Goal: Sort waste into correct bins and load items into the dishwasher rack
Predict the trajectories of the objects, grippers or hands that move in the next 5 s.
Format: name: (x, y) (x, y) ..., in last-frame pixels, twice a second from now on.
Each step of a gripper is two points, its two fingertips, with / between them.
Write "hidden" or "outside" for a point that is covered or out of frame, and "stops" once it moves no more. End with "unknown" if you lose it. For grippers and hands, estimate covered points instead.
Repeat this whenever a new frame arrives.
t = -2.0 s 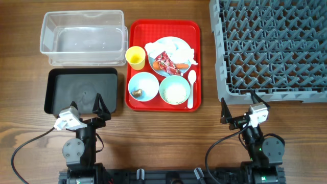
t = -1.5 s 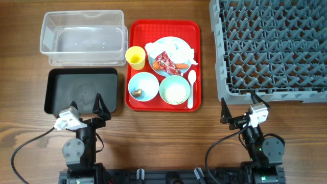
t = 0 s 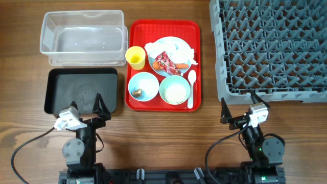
robot's left gripper: (75, 101)/(98, 94) (75, 101)/(98, 94) (75, 101)/(98, 94) (75, 101)/(98, 94) (80, 99)/(103, 94) (66, 73)/(95, 68) (104, 74)/(129, 71) (116, 79)/(139, 77) (128, 61)/(149, 60) (144, 95)/(162, 99) (143, 97)/(157, 101)
robot's right gripper: (223, 98)/(250, 91) (223, 98)/(250, 91) (223, 98)/(250, 91) (224, 98)/(251, 91) (227, 95)/(258, 87) (230, 64)/(265, 52) (211, 8)/outside (202, 45)/(221, 31) (210, 50)/(230, 43) (211, 51)/(229, 45) (211, 52)/(229, 46)

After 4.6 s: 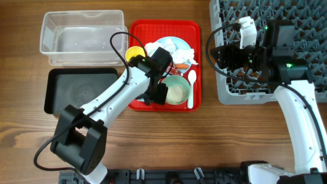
light blue bowl: (144, 86) (140, 89) (137, 92) (121, 88) (92, 85) (93, 80) (91, 72) (87, 75) (91, 80) (108, 79) (127, 85)
brown food scrap: hidden hidden (131, 101) (119, 96) (90, 93) hidden hidden hidden (76, 97) (71, 103) (71, 104)
robot's left gripper: (143, 97)/(160, 101) (144, 96)/(157, 99) (151, 97)/(151, 97) (131, 84)/(131, 84) (99, 79)/(99, 79) (92, 76)/(92, 76) (93, 72)/(93, 72) (84, 70)/(84, 70) (83, 72)/(83, 72) (134, 76)/(134, 76) (149, 88)/(149, 88)

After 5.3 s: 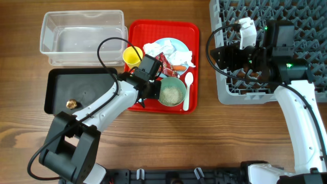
robot's left gripper: (152, 90)/(152, 90) (146, 85)/(158, 86) (130, 51)/(147, 52) (123, 59)/(140, 59) (125, 50)/(143, 49) (130, 48)/(151, 48) (131, 51)/(154, 50) (126, 40)/(149, 39) (130, 49)/(150, 49) (157, 44)/(177, 46) (160, 54)/(170, 56)
robot's right gripper: (211, 52)/(229, 47) (210, 50)/(232, 44) (210, 50)/(232, 44) (210, 50)/(232, 44) (210, 50)/(232, 44) (210, 50)/(232, 44) (210, 46)/(232, 44) (222, 32)/(246, 35) (224, 34)/(246, 37) (222, 38)/(243, 42) (221, 41)/(243, 45)

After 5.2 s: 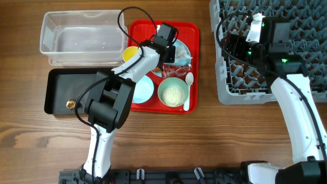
crumpled white napkin: (173, 52) (168, 24) hidden (80, 41) stops
red wrapper: (175, 71) (175, 71) (175, 71) (175, 71) (175, 71) (177, 71) (182, 71) (182, 69) (125, 31) (92, 46) (92, 46)
robot's left gripper: (165, 54)/(166, 54) (161, 21)/(161, 21) (86, 27)/(89, 26) (96, 26)/(122, 20) (163, 59)/(182, 67) (162, 69)/(179, 73) (169, 71)/(172, 71) (169, 66)/(169, 66) (114, 24)/(114, 24) (73, 33)/(92, 24) (117, 30)/(139, 30)

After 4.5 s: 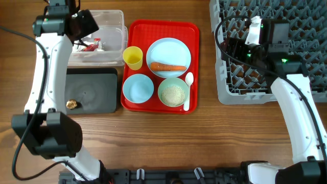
carrot: (168, 67) (168, 67) (168, 67) (168, 67) (169, 68) (153, 68) (133, 68) (115, 69) (105, 78) (95, 87) (86, 94)
robot's left gripper: (73, 33)/(92, 24) (117, 30)/(139, 30) (159, 57)/(176, 66) (161, 56)/(175, 68) (162, 62)/(173, 71) (166, 61)/(169, 63) (167, 53)/(168, 53) (109, 58)/(112, 59) (72, 96)/(74, 94) (79, 101)/(93, 83) (106, 62)/(129, 53)
robot's right gripper: (221, 46)/(243, 49) (221, 44)/(243, 46) (220, 48)/(243, 50) (220, 49)/(243, 51) (220, 50)/(243, 52) (220, 50)/(243, 52) (220, 50)/(243, 52) (219, 50)/(242, 52) (218, 50)/(241, 52) (218, 50)/(241, 52) (215, 49)/(237, 51)

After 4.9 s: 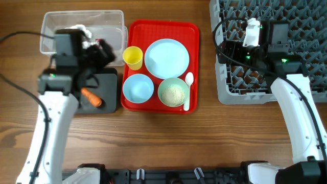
light green bowl: (173, 92) (173, 92) (173, 92) (173, 92) hidden hidden hidden (159, 83) (125, 74) (102, 76) (80, 79)
white rice: (173, 96) (173, 96) (173, 96) (173, 96) hidden hidden hidden hidden (123, 81) (98, 90) (73, 100)
robot's left gripper: (90, 62)/(112, 49) (135, 79)/(155, 77) (150, 82)/(169, 83) (163, 85)/(180, 88) (175, 98)/(188, 104) (179, 103)/(184, 106) (183, 97)/(183, 97) (175, 85)/(175, 85) (140, 72)/(140, 72) (94, 72)/(94, 72) (80, 69)/(80, 69)

